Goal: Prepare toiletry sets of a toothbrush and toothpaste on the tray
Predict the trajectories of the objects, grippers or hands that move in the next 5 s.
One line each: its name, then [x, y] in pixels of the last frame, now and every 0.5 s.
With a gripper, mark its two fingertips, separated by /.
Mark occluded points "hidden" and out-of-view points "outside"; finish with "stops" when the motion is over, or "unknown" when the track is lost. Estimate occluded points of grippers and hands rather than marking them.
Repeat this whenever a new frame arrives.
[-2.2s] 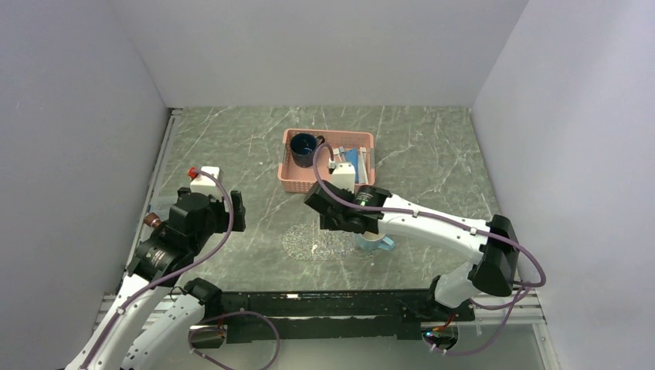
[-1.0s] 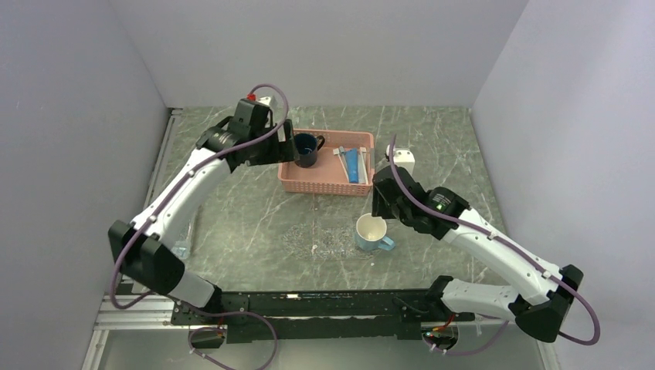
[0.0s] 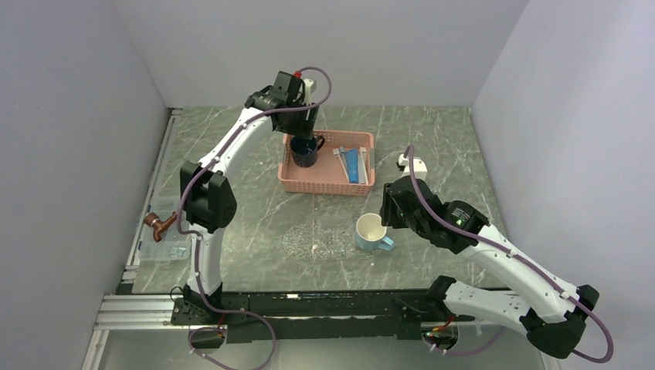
dark blue mug: [305, 150] [305, 150] [305, 150] [305, 150] [302, 153] [300, 154] [296, 143] [284, 141] [260, 176] [263, 212] [278, 224]
robot's left gripper: [293, 132]/[312, 137] [300, 137]/[314, 142] [306, 147]/[317, 151] [309, 154]/[317, 157] [310, 156]/[314, 158] [311, 155]/[312, 155] [309, 140]/[310, 140] [297, 136]/[298, 137] [272, 173]/[274, 173] [279, 210]/[280, 210] [293, 218]/[294, 218]

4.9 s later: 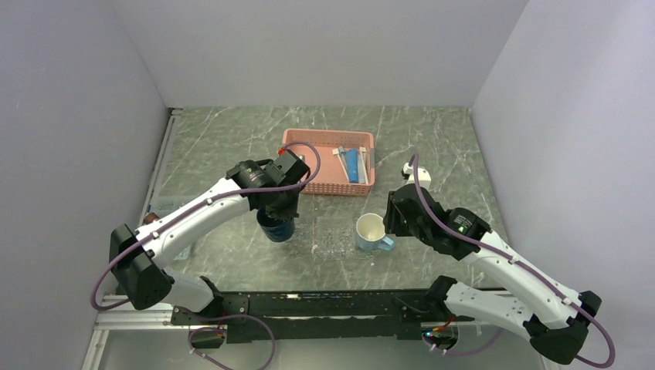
dark blue mug: [276, 223] [283, 230] [291, 230] [295, 233] stops
robot's left gripper: [290, 218]/[291, 218] [297, 226]/[298, 226] [305, 225]/[306, 225] [308, 228]/[310, 229] [309, 230]/[310, 230] [309, 231]/[312, 231] [307, 232]/[312, 233] [306, 230]/[315, 231] [303, 216]/[314, 217] [283, 201]/[304, 206] [258, 197]/[289, 208]
robot's right gripper: [385, 220]/[397, 220] [385, 221]/[396, 221] [385, 222]/[396, 222] [385, 222]/[397, 222] [385, 222]/[397, 222] [385, 222]/[397, 222] [385, 222]/[397, 222] [384, 222]/[397, 222] [381, 217]/[394, 217] [365, 194]/[379, 193] [351, 170]/[364, 169]

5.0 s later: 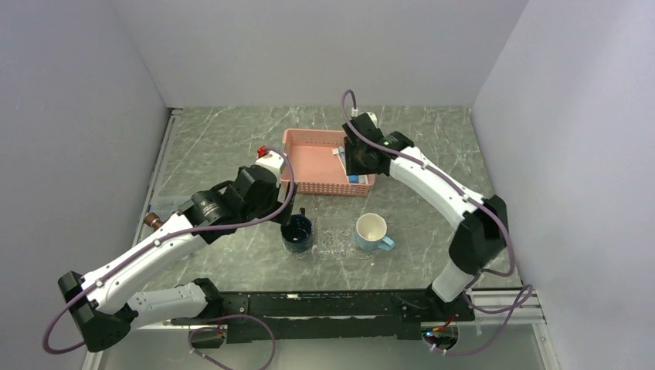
blue toothpaste tube: [352, 166] [352, 166] [352, 166] [352, 166] [352, 165] [357, 148] [356, 144] [332, 158] [324, 158] [316, 160] [313, 163]
robot's left gripper: [258, 197]/[290, 208] [257, 205]/[286, 217] [260, 204]/[289, 216] [260, 204]/[289, 216] [260, 204]/[288, 216] [261, 203]/[290, 215] [274, 203]/[300, 216] [294, 195]/[314, 207] [304, 194]/[318, 204] [310, 193]/[320, 201] [316, 195]/[320, 198]
robot's right gripper: [352, 171]/[364, 170] [349, 167]/[362, 167] [347, 172]/[360, 171] [347, 173]/[358, 173] [350, 173]/[356, 173] [355, 154]/[361, 154] [354, 154]/[361, 154] [330, 172]/[336, 172] [320, 172]/[325, 172] [313, 175]/[317, 175] [309, 179]/[313, 179]

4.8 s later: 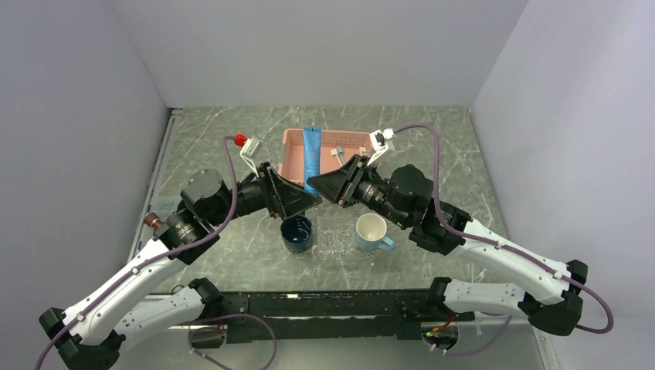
blue toothpaste tube: [312, 162] [314, 167] [318, 179] [323, 211] [316, 240] [312, 250] [309, 254] [308, 258] [310, 262] [322, 242] [332, 222]
robot's left gripper: [314, 193]/[320, 198] [318, 197]/[320, 199] [314, 214]/[317, 216] [310, 243]/[311, 247] [298, 268]/[297, 273] [292, 277]/[290, 283] [291, 279]/[289, 285] [290, 281]/[287, 288] [294, 268]/[291, 285] [281, 230]/[296, 250] [253, 211]/[278, 228]
robot's right gripper: [309, 179]/[313, 178] [309, 179]/[317, 179] [339, 178]/[355, 174] [347, 185]/[366, 170] [338, 221]/[345, 197] [329, 246]/[326, 224] [322, 254]/[318, 240] [318, 251]/[317, 247] [319, 251]/[319, 250] [331, 232]/[331, 232] [336, 213]/[336, 213]

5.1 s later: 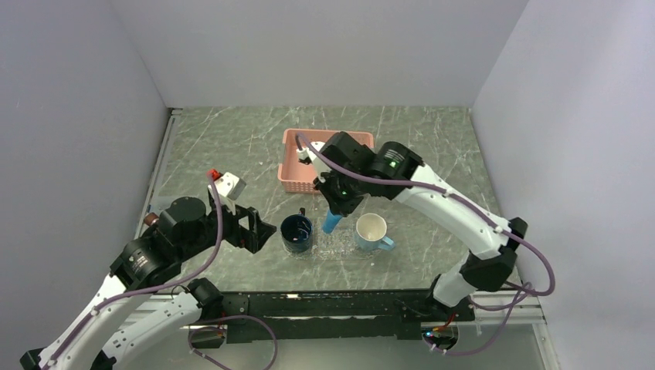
robot's right gripper: [335, 210]/[335, 210] [329, 204]/[329, 203] [327, 205]/[328, 204] [326, 208]/[327, 207] [327, 211]/[328, 211] [327, 217]/[328, 217] [325, 217]/[326, 217] [324, 220]/[330, 217] [316, 209]/[330, 202] [332, 169]/[346, 165] [345, 167]/[355, 164]

